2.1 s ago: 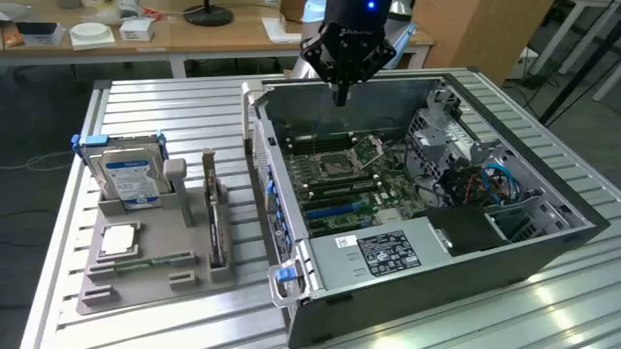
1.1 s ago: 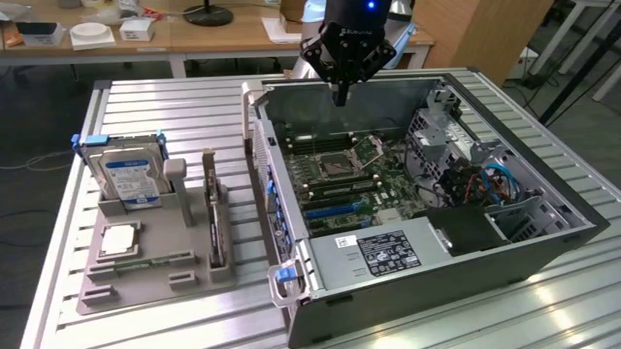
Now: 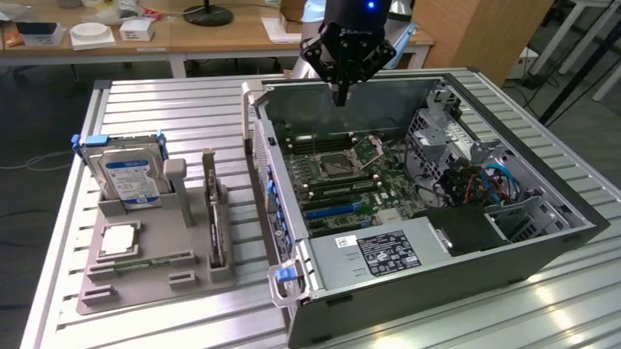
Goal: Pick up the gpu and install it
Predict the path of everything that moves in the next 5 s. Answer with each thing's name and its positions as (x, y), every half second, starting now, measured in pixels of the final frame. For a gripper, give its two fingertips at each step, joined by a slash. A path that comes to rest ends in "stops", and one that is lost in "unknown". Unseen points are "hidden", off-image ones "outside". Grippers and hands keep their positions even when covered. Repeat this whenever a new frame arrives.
gripper: (338, 103)/(338, 103) (335, 104)/(335, 104) (332, 104)/(332, 104) (329, 105)/(329, 105) (325, 105)/(325, 105) (320, 106)/(319, 106) (314, 107)/(313, 107) (309, 107)/(309, 108) (305, 108)/(304, 108) (301, 109)/(300, 109) (296, 110)/(295, 110)

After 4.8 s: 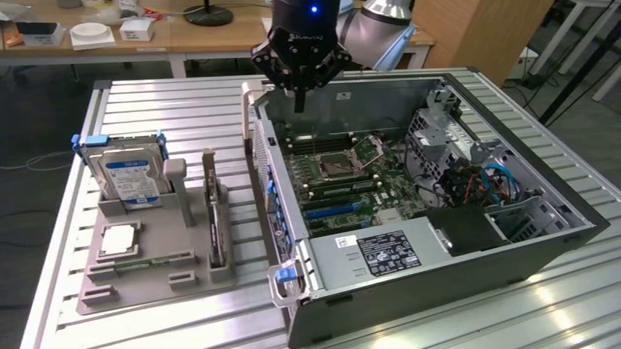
gripper: (298, 110)/(297, 110) (293, 111)/(293, 111) (288, 112)/(287, 112) (282, 113)/(282, 113) (277, 114)/(276, 114) (271, 115)/(270, 115) (265, 117)/(264, 117) (259, 118)/(259, 118) (253, 119)/(253, 119) (247, 120)/(247, 120) (241, 121)/(241, 121)

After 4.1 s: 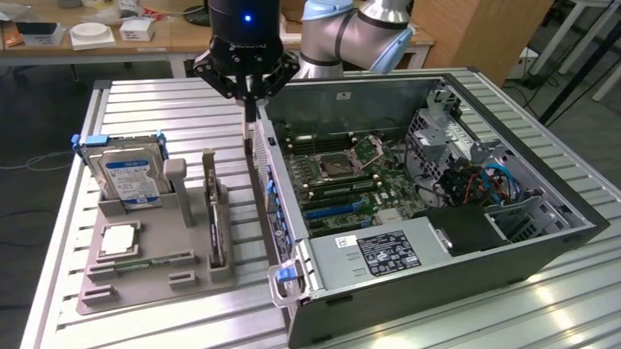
gripper: (252, 119)/(251, 119) (246, 120)/(245, 120) (240, 122)/(240, 122) (235, 123)/(234, 123) (229, 124)/(229, 124) (224, 125)/(224, 125) (221, 126)/(220, 126) (220, 128)/(219, 128) (216, 130)/(216, 130) (213, 131)/(213, 131) (210, 133)/(210, 133)

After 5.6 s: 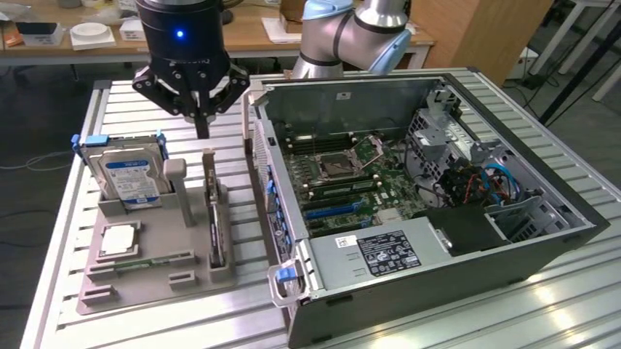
gripper: (205, 136)/(205, 136) (202, 137)/(202, 137) (202, 137)/(201, 137) (202, 137)/(201, 137) (207, 137)/(197, 137) (212, 136)/(191, 138) (212, 136)/(191, 138) (212, 136)/(191, 138) (212, 138)/(192, 139) (213, 142)/(192, 144) (214, 149)/(193, 151)

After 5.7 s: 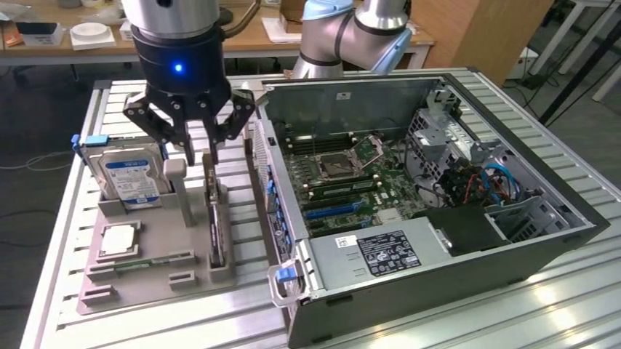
gripper: (215, 160)/(194, 162) (216, 167)/(195, 169) (217, 174)/(195, 175) (217, 180)/(196, 182) (219, 186)/(198, 188) (220, 191)/(199, 193) (222, 196)/(201, 198) (221, 199)/(201, 201) (224, 198)/(198, 201) stops

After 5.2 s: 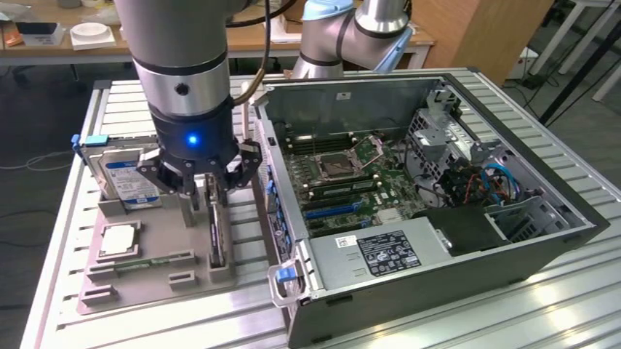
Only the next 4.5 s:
gripper: (225, 203)/(199, 206) (225, 207)/(200, 210) (226, 211)/(201, 214) (226, 214)/(202, 217) (227, 218)/(203, 221) (227, 221)/(203, 224) (227, 224)/(204, 228) (228, 228)/(205, 231) stops

